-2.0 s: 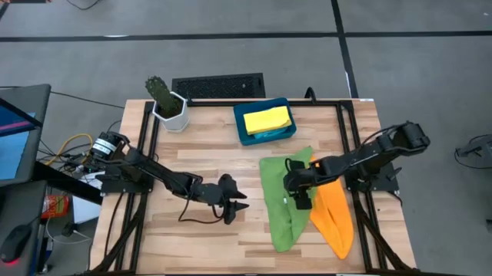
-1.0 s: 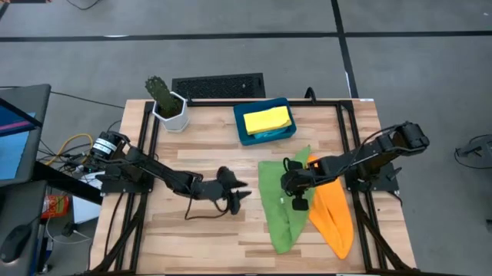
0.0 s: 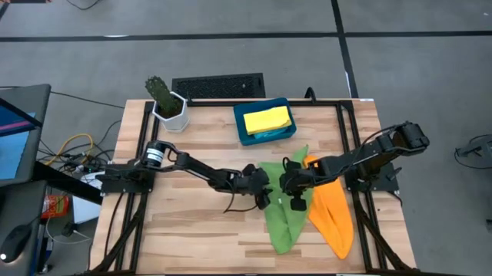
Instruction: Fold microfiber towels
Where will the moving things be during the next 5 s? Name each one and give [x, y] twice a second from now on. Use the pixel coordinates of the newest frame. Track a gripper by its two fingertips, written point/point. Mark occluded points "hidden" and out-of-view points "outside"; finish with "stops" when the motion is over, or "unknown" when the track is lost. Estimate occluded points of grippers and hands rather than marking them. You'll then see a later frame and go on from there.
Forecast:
green microfiber towel: [285, 196] [284, 196] [283, 196] [279, 195] [277, 195] [277, 195] [277, 195] [276, 193] [271, 185] [261, 161] [245, 133]
robot's left gripper: [265, 184]/[269, 191] [263, 185]/[266, 191] [260, 192]/[262, 198] [263, 209]/[263, 217] [281, 239]/[276, 252] [282, 254]/[280, 268] [279, 248]/[280, 260] [280, 244]/[280, 245] [266, 220]/[266, 220] [229, 171]/[229, 171] [200, 123]/[200, 123]
robot's right gripper: [283, 193]/[283, 191] [294, 200]/[294, 199] [293, 196]/[292, 195] [284, 190]/[284, 190] [283, 186]/[283, 186] [283, 187]/[283, 186] [283, 186]/[283, 185] [283, 185]/[283, 185] [279, 173]/[279, 173] [276, 132]/[276, 131] [281, 102]/[281, 101]

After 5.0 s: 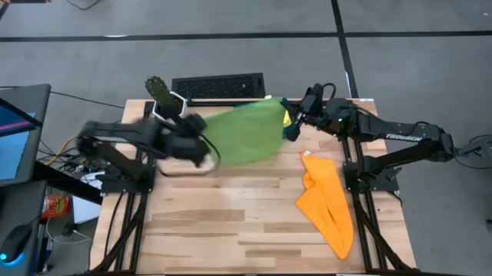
green microfiber towel: [245, 133] [228, 137] [231, 174] [232, 179] [232, 176] stops
robot's left gripper: [200, 123]/[200, 123] [184, 128]/[184, 128] [201, 192]/[201, 192] [194, 201]/[194, 201] [197, 178]/[197, 178] [195, 173]/[196, 173] [202, 187]/[202, 187] [202, 192]/[202, 193] [195, 175]/[195, 175] [195, 173]/[195, 173] [197, 185]/[197, 185]
robot's right gripper: [281, 102]/[281, 101] [272, 125]/[272, 125] [263, 189]/[263, 189] [267, 190]/[267, 189] [264, 161]/[264, 160] [263, 162]/[263, 162] [264, 176]/[265, 176] [265, 185]/[265, 184] [264, 173]/[265, 173] [265, 163]/[265, 162] [262, 172]/[262, 172]

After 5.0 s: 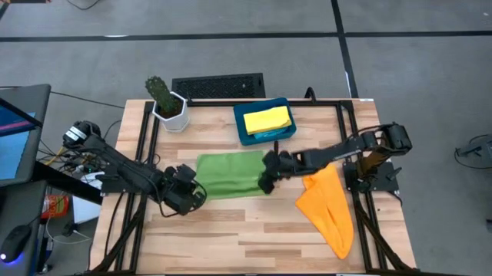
robot's left gripper: [197, 185]/[197, 185] [196, 203]/[196, 203] [194, 186]/[194, 186] [196, 177]/[196, 177] [196, 180]/[196, 180] [196, 171]/[196, 171] [199, 172]/[199, 173] [195, 165]/[199, 167] [198, 160]/[202, 165] [200, 165]/[202, 174] [203, 165]/[203, 174]
robot's right gripper: [262, 172]/[262, 172] [263, 194]/[263, 194] [264, 177]/[264, 177] [267, 169]/[267, 169] [264, 174]/[264, 174] [264, 167]/[264, 167] [265, 165]/[265, 164] [264, 157]/[265, 155] [261, 161]/[263, 157] [260, 167]/[263, 159] [260, 167]/[262, 159]

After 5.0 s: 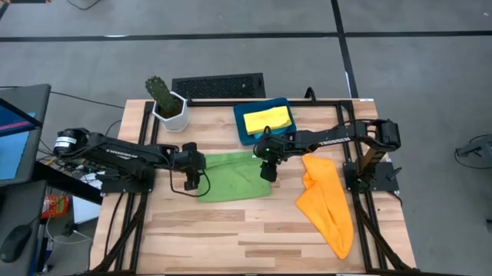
robot's left gripper: [203, 165]/[203, 174] [203, 167]/[204, 171] [207, 164]/[207, 164] [208, 167]/[208, 170] [202, 163]/[202, 172] [201, 163]/[201, 171] [200, 166]/[200, 170] [204, 164]/[204, 164] [203, 159]/[203, 159] stops

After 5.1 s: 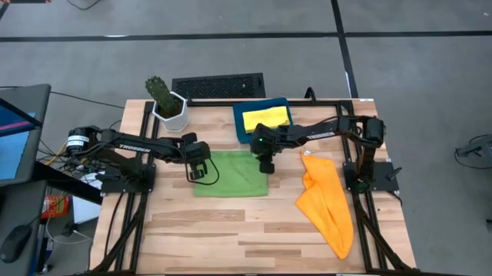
green microfiber towel: [231, 173] [231, 173] [230, 172] [230, 169] [231, 168] [231, 168] [231, 168] [231, 168] [231, 173] [231, 178] [231, 183]
robot's left gripper: [202, 157]/[202, 157] [202, 157]/[202, 157] [202, 157]/[202, 157] [200, 155]/[200, 155] [202, 150]/[202, 150] [197, 148]/[199, 154] [206, 152]/[209, 158] [207, 178]/[207, 178] [204, 184]/[204, 184] [202, 193]/[202, 193] [205, 207]/[205, 207]
robot's right gripper: [256, 160]/[256, 155] [256, 161]/[256, 154] [255, 155]/[255, 155] [257, 150]/[257, 149] [257, 150]/[257, 147] [258, 148]/[258, 141] [250, 152]/[250, 147] [249, 181]/[249, 181] [250, 188]/[250, 187] [254, 196]/[254, 196] [254, 209]/[254, 208]

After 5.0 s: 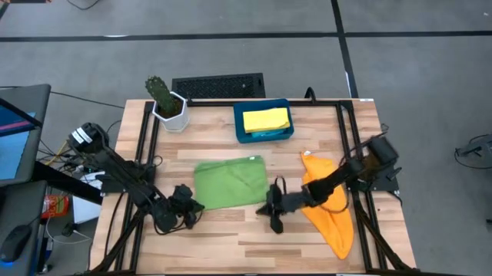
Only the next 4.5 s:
robot's left gripper: [205, 207]/[205, 207] [198, 172]/[198, 172] [195, 167]/[195, 167] [199, 167]/[199, 167] [206, 192]/[206, 192] [209, 204]/[209, 204] [208, 207]/[208, 207] [209, 205]/[209, 205] [209, 208]/[209, 208] [222, 209]/[222, 209]
robot's right gripper: [254, 209]/[254, 208] [253, 168]/[253, 167] [254, 165]/[254, 164] [252, 159]/[252, 158] [252, 200]/[252, 199] [254, 202]/[254, 201] [256, 201]/[256, 201] [268, 199]/[268, 199] [268, 198]/[268, 197] [262, 204]/[263, 203]

